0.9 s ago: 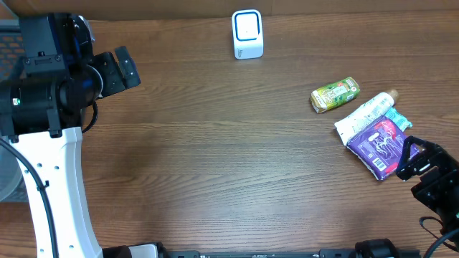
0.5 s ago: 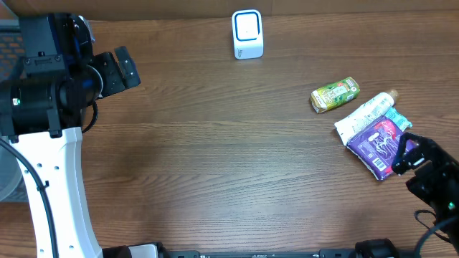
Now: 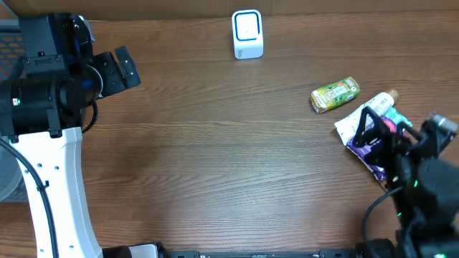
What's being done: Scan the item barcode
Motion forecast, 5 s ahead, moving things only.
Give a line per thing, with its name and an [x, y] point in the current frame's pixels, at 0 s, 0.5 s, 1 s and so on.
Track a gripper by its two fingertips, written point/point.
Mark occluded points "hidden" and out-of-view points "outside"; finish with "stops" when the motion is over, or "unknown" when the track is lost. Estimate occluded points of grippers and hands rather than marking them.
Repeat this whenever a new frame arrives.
robot's left gripper: [88, 80]/[132, 66] [88, 80]/[132, 66] [88, 80]/[132, 66] [88, 80]/[132, 66] [88, 80]/[132, 66] [88, 80]/[132, 66] [86, 82]/[130, 67] [102, 159]/[144, 145] [110, 129]/[154, 129] [126, 145]/[167, 147] [132, 150]/[171, 152]
robot's right gripper: [370, 112]/[402, 125] [366, 129]/[396, 136] [361, 140]/[391, 149] stops

